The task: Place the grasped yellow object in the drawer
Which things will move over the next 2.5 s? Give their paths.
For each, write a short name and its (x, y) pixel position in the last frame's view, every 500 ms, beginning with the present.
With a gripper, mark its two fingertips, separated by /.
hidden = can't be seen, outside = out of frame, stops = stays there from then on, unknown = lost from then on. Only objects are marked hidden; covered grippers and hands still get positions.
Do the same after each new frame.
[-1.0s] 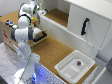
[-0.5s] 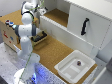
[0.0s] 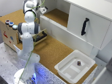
gripper: (36, 15)/(32, 18) (36, 15)/(32, 17) (35, 16)/(32, 18) (34, 16)/(33, 17) (35, 17)/(33, 18) (37, 21)/(35, 21)

